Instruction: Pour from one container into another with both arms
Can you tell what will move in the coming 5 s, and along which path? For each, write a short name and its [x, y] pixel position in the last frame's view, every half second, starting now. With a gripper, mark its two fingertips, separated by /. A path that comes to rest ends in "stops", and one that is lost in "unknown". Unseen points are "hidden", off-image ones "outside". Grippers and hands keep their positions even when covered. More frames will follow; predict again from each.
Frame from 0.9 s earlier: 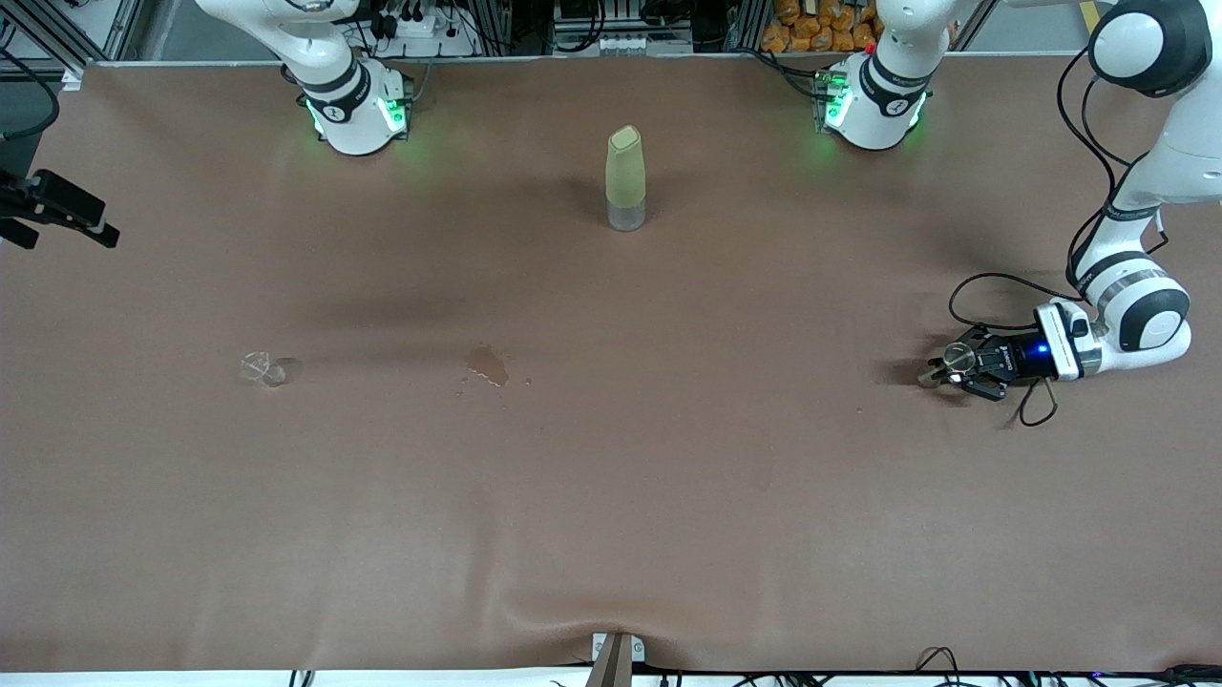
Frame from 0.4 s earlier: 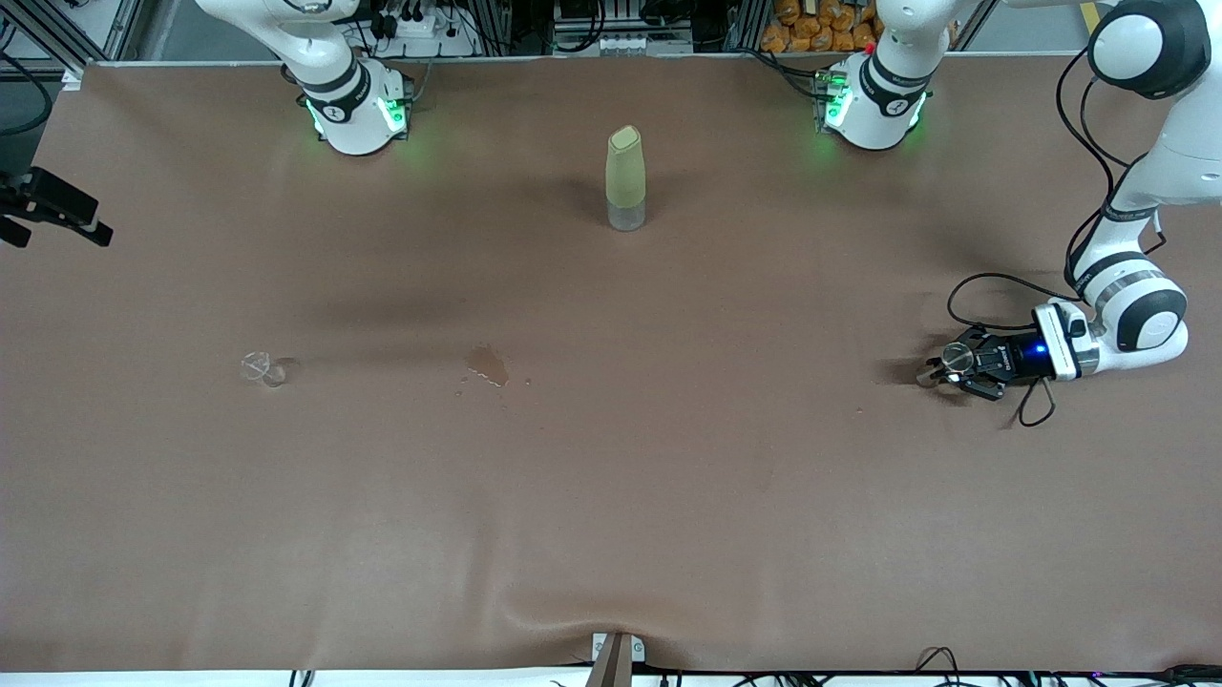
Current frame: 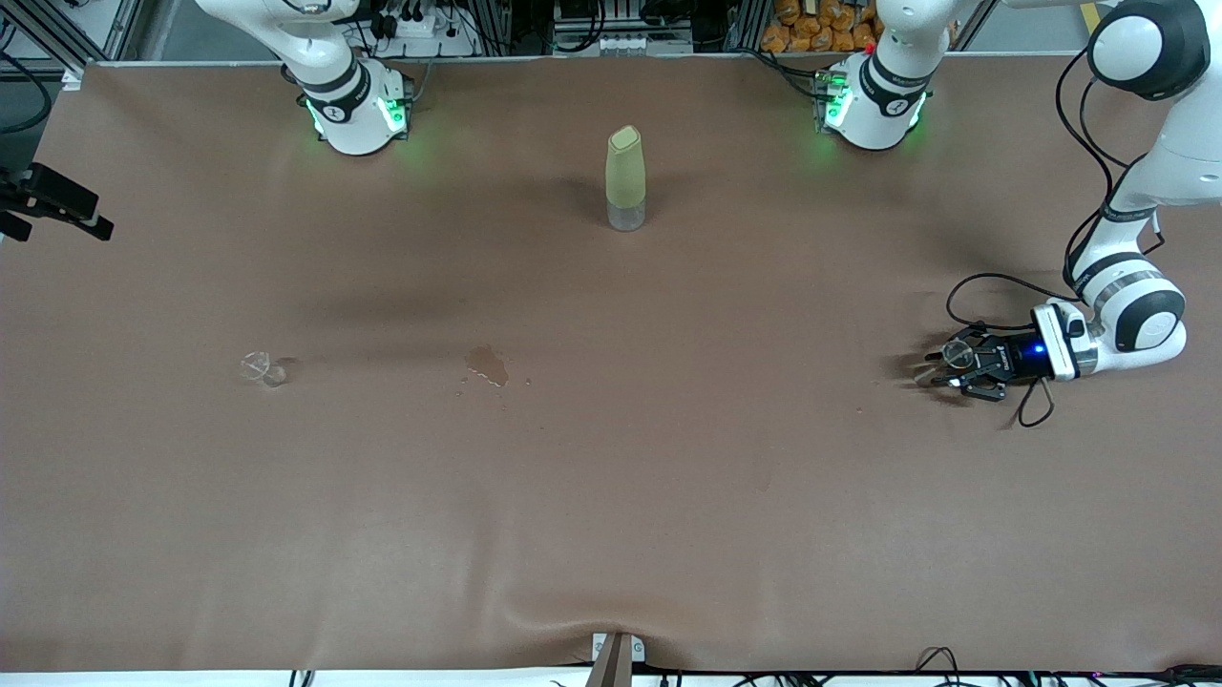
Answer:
robot's left gripper: [928, 360]/[933, 380] [932, 350]/[943, 390] [975, 353]/[989, 403] [1078, 356]/[1098, 414] [1158, 342]/[1195, 402] [1156, 348]/[1216, 392] [1123, 352]/[1196, 354] [1064, 355]/[1136, 349] [1064, 319]/[1139, 317] [1063, 309]/[1139, 309] [1036, 301]/[1115, 305]
robot's right gripper: [31, 234]/[107, 233] [21, 236]/[98, 236] [15, 236]/[93, 236] [5, 235]/[85, 235] [5, 235]/[85, 235] [1, 234]/[81, 235] outside/[75, 234] stops

